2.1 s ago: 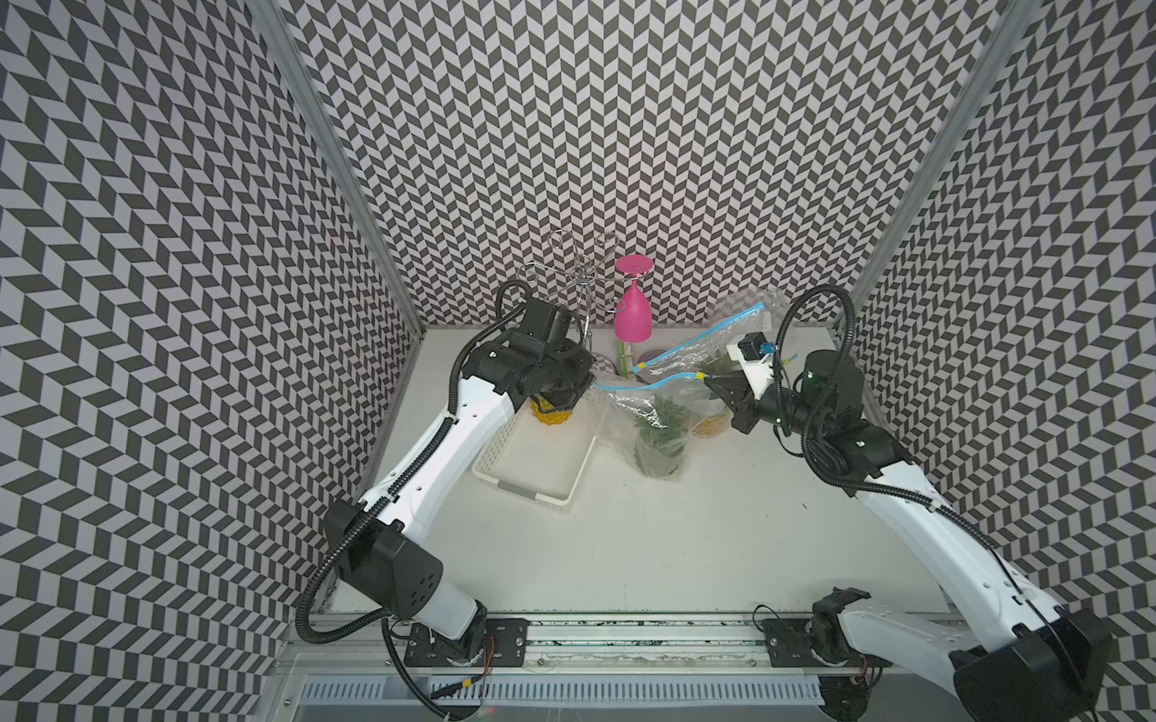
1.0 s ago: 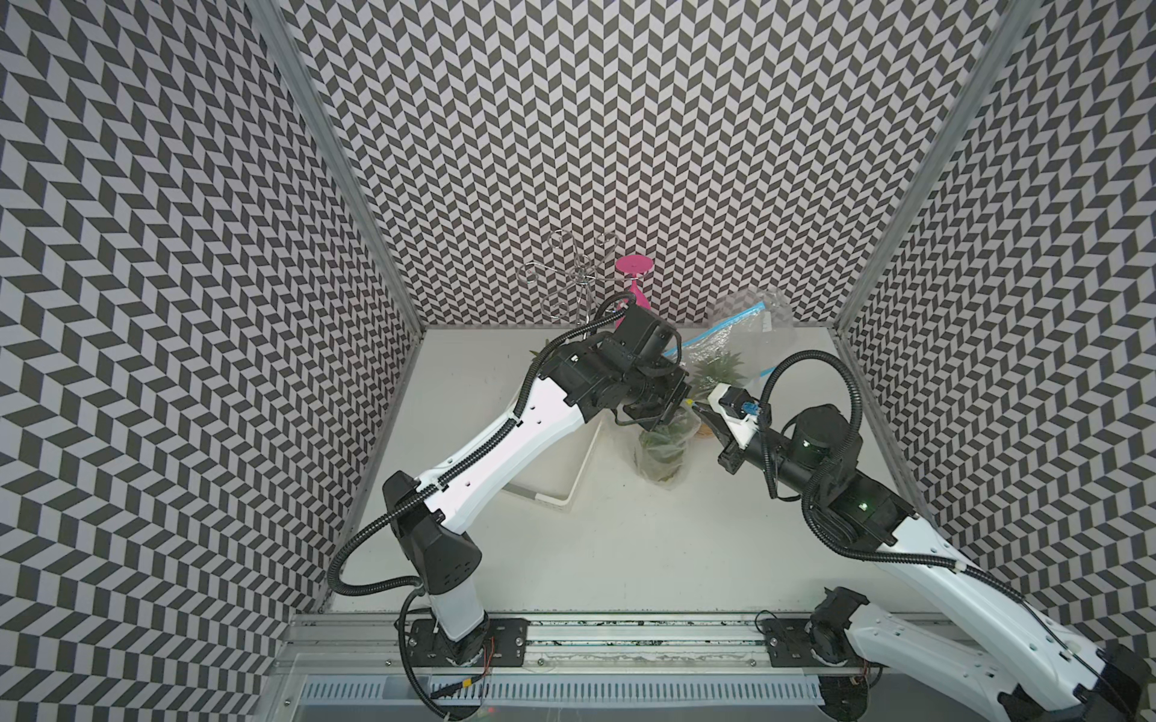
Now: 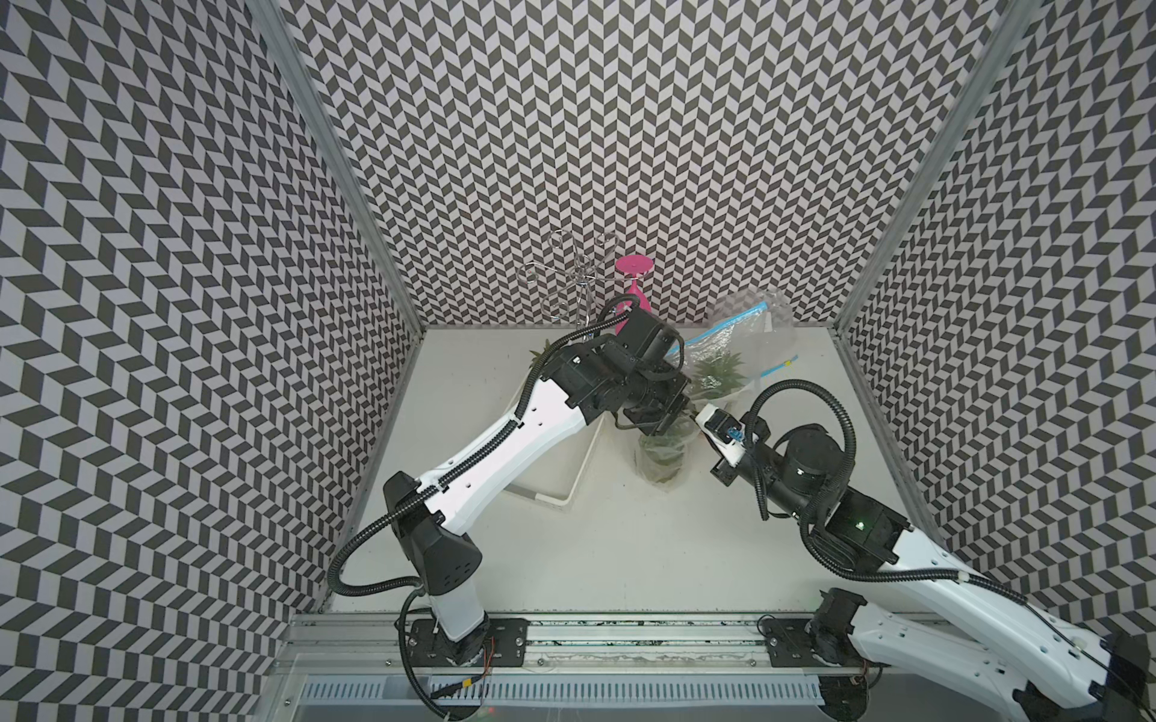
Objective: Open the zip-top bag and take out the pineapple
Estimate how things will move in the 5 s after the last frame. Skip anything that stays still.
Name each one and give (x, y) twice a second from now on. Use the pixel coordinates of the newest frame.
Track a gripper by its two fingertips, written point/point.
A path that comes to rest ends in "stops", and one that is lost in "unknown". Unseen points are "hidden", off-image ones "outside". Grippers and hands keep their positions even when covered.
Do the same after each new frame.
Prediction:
robot's left gripper: (687, 407)/(688, 405) (632, 367)/(633, 364) (672, 388)/(673, 386) (675, 391)/(677, 388) (677, 392)/(679, 390) (663, 387)/(665, 384) (622, 357)/(624, 355) (599, 344)/(600, 342) (608, 350)/(610, 348) (603, 356)/(605, 354) (616, 361)/(617, 359)
robot's right gripper: (691, 416)/(692, 415) (702, 418)/(703, 417) (671, 417)/(686, 401) (676, 403)/(682, 397) (678, 397)/(679, 396) (693, 410)/(694, 409) (701, 414)/(702, 413) (707, 419)/(708, 417) (695, 418)/(696, 417) (711, 431)/(712, 430) (672, 398)/(693, 378)

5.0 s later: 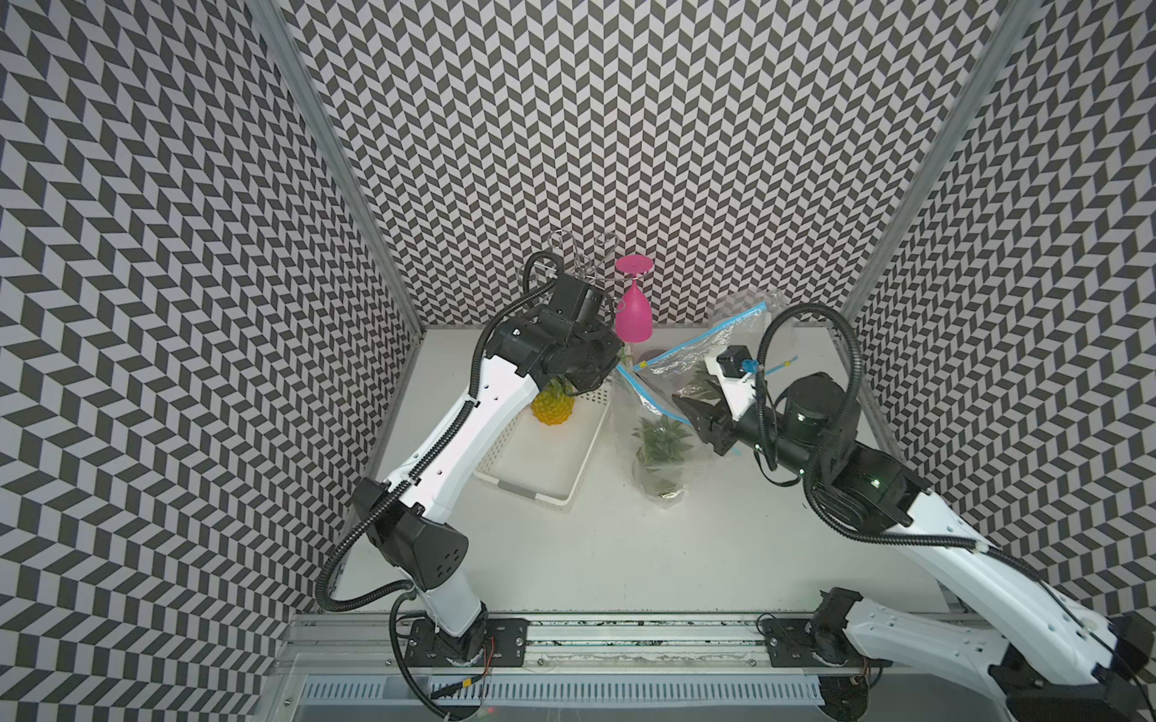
robot's left gripper: (616, 361)/(618, 359) (619, 362)/(621, 360) (619, 362)/(621, 360) (619, 362)/(621, 360) (620, 362)/(621, 360) (630, 364)/(632, 362) (631, 364)/(632, 362) (632, 365)/(634, 363) (637, 372)/(639, 370) (638, 386)/(640, 384) (637, 403)/(639, 401)
robot's right gripper: (672, 398)/(693, 378) (632, 384)/(647, 371) (633, 379)/(647, 369) (637, 377)/(651, 367) (669, 390)/(692, 379) (668, 396)/(695, 385) (660, 398)/(662, 398) (671, 396)/(672, 396) (670, 412)/(688, 407) (657, 444)/(685, 429) (647, 444)/(683, 432)

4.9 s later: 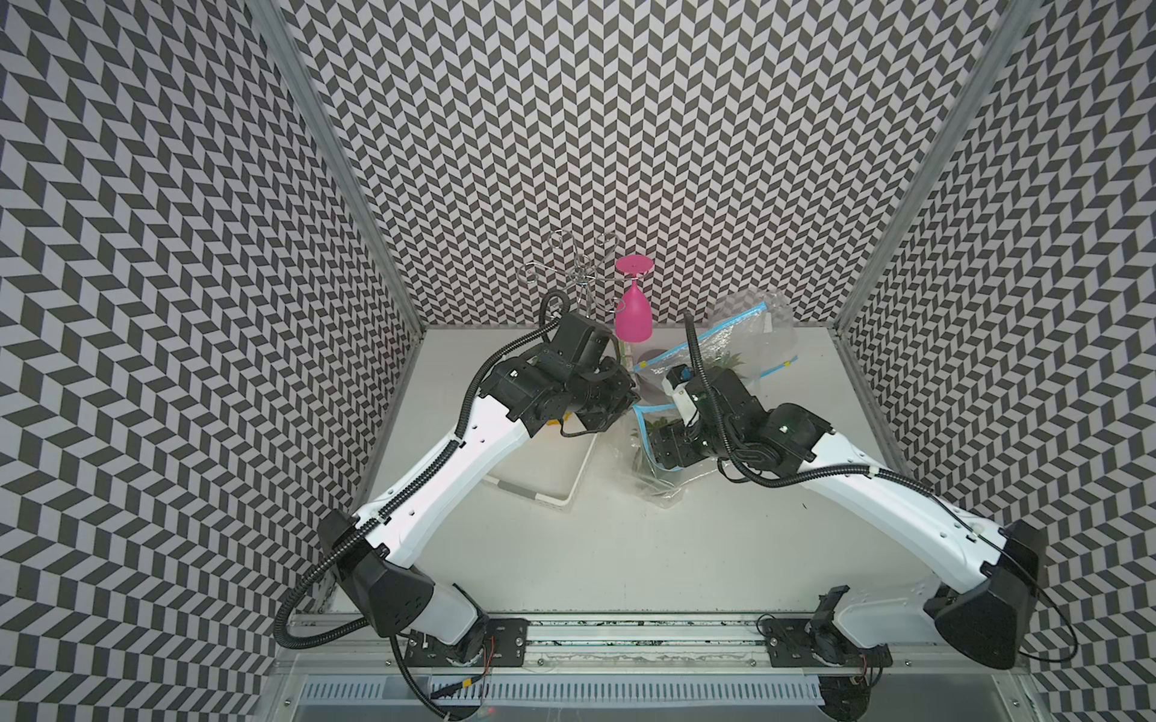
clear zip-top bag with blue seal: (665, 453) (659, 457) (659, 457) (654, 457) (662, 425) (672, 391) (677, 370) (668, 367) stops
green-yellow pineapple: (659, 460) (659, 458) (659, 458) (656, 458) (662, 431) (668, 402) (669, 384) (688, 363) (708, 341) (724, 320) (734, 301)
robot's left gripper: (638, 401)/(640, 399) (637, 406)/(639, 404) (641, 406)/(642, 404) (641, 411)/(647, 403) (609, 376)/(633, 348) (586, 376)/(610, 332) (608, 386)/(630, 344) (605, 362)/(606, 361) (568, 361)/(569, 360) (563, 362)/(564, 362) (582, 364)/(582, 364)
robot's right gripper: (651, 443)/(686, 428) (644, 452)/(682, 445) (636, 438)/(679, 433) (655, 431)/(658, 430) (674, 399)/(681, 399) (707, 340)/(712, 342) (693, 348)/(698, 349) (697, 344)/(700, 345) (748, 310)/(751, 312) (780, 288)/(780, 291) (789, 271)/(787, 275)

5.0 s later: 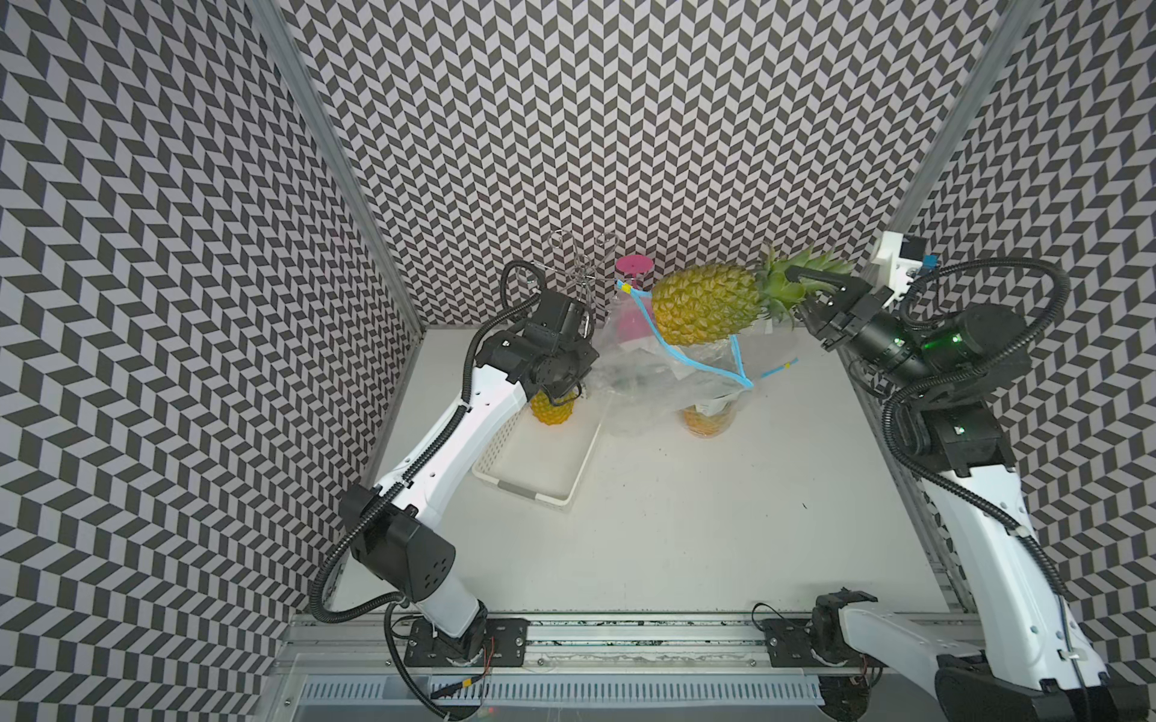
clear zip-top bag with blue seal: (665, 359) (671, 389) (673, 334) (666, 321) (657, 324) (657, 328) (656, 332) (654, 329) (650, 327) (662, 306) (700, 281)
green-yellow pineapple: (735, 300) (711, 334) (648, 408) (604, 435) (572, 435) (537, 442) (517, 440) stops
robot's left gripper: (582, 365)/(583, 364) (610, 320)/(610, 319) (617, 247)/(617, 247) (616, 241)/(617, 240) (605, 233)/(606, 232) (609, 240)/(609, 240) (610, 248)/(610, 247) (608, 241)/(609, 241) (617, 246)/(617, 245) (639, 250)/(639, 249) (634, 255)/(656, 236)
robot's right gripper: (790, 270)/(788, 274) (763, 290)/(763, 292) (672, 375)/(677, 373) (592, 427)/(598, 421) (566, 419)/(572, 414) (527, 428)/(532, 423) (499, 429)/(526, 404) (551, 440)/(577, 404) (653, 330)/(706, 295) (656, 311)/(666, 306) (774, 209)/(775, 209)

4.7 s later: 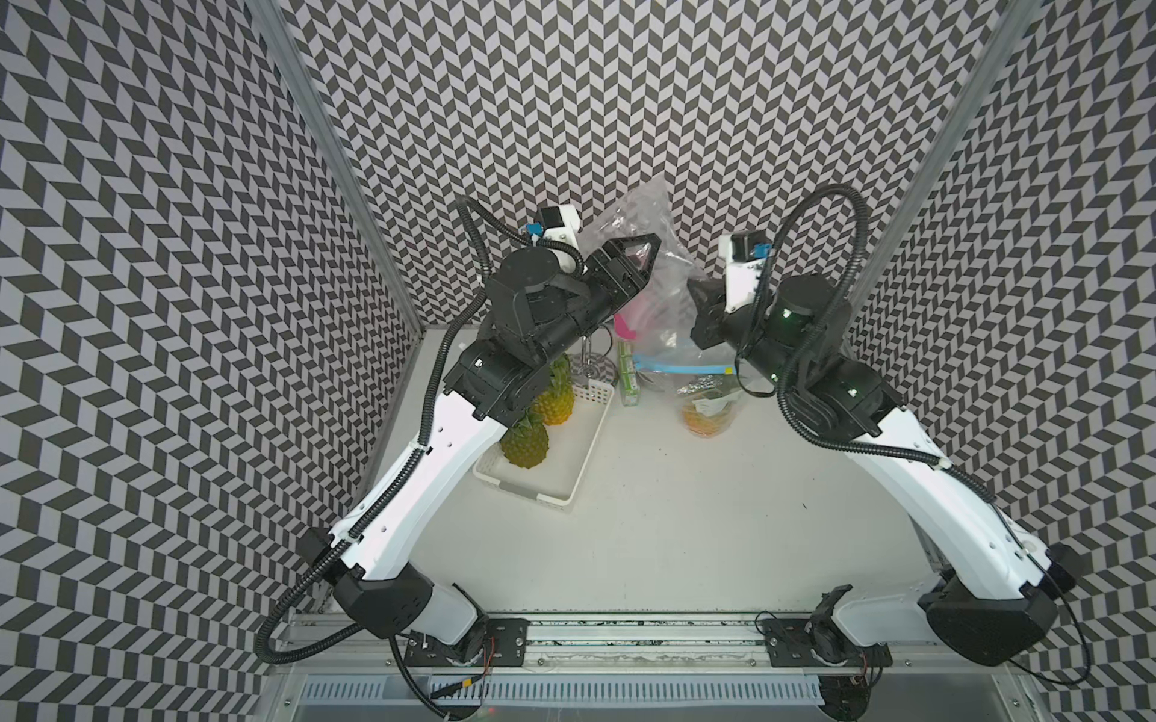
clear zip-top bag with blue seal: (667, 298) (722, 269) (724, 323) (726, 336) stops
clear zip-top bag with blue seal: (708, 368) (708, 368) (708, 369) (706, 373) (704, 377) (704, 379) (703, 382) (700, 392) (681, 423) (653, 443) (645, 430)
orange-yellow pineapple: (712, 395) (712, 395) (712, 395) (712, 395) (712, 395) (712, 395) (711, 396) (708, 401) (681, 433) (646, 461) (638, 446)
robot's left gripper: (639, 258)/(657, 239) (636, 266)/(655, 250) (637, 345)/(656, 334) (619, 371)/(635, 356) (599, 375)/(614, 360) (599, 375)/(614, 362) (601, 376)/(617, 363) (601, 373)/(613, 364) (604, 371)/(618, 361) (614, 386)/(632, 369) (614, 394)/(634, 373)
robot's right gripper: (690, 280)/(692, 280) (788, 204)/(788, 205) (756, 250)/(780, 266) (698, 308)/(719, 317) (681, 325)/(705, 347) (697, 312)/(719, 337) (689, 334)/(709, 357) (692, 348)/(694, 349) (685, 374)/(687, 374) (648, 398)/(649, 398) (639, 414)/(639, 413)

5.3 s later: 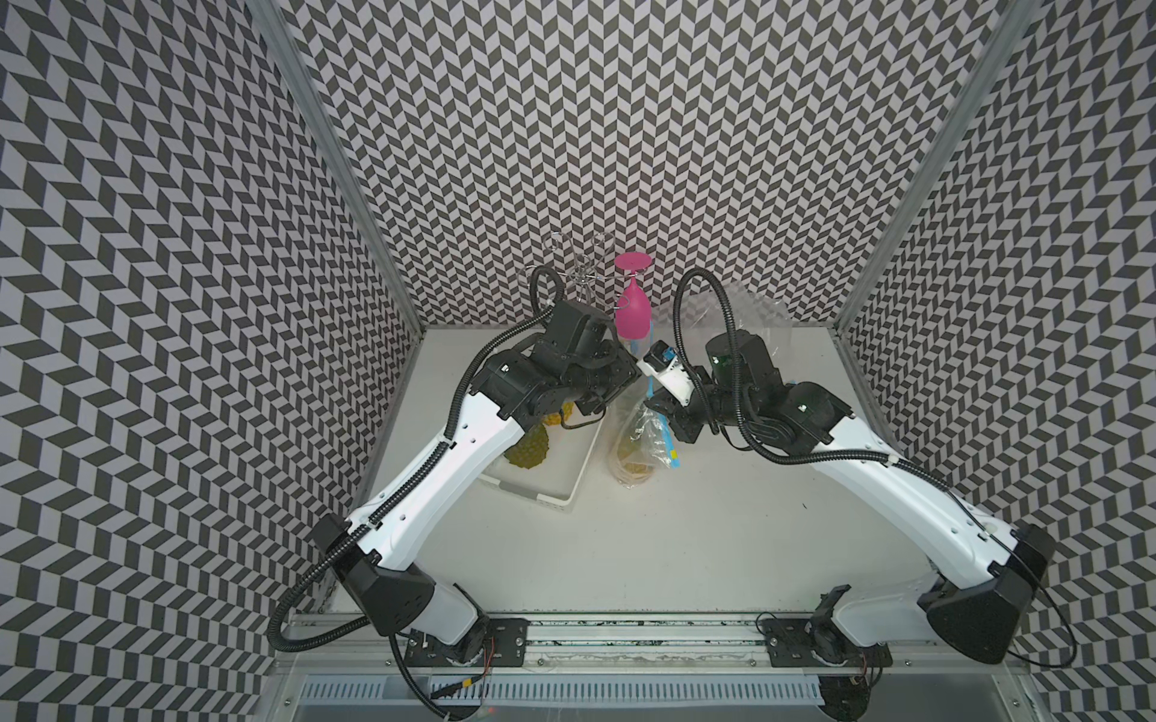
clear zip-top bag with blue seal: (645, 431) (655, 435) (658, 439) (656, 440) (656, 440) (657, 440) (660, 441) stops
orange-yellow pineapple: (639, 448) (650, 452) (652, 455) (649, 457) (649, 457) (650, 457) (655, 456) stops
robot's left gripper: (622, 387)/(644, 367) (634, 379)/(661, 362) (650, 372)/(677, 358) (662, 383)/(688, 372) (662, 383)/(687, 372) (663, 383)/(686, 373) (657, 376)/(678, 364) (667, 413)/(688, 392) (692, 433)/(711, 406) (705, 428)/(716, 410) (709, 423)/(713, 416)
robot's right gripper: (644, 404)/(644, 403) (655, 401)/(656, 400) (655, 405)/(670, 390) (670, 472)/(684, 450) (678, 507)/(684, 498) (682, 499)/(682, 499) (703, 460)/(704, 460) (715, 436)/(716, 435) (716, 423)/(717, 422) stops

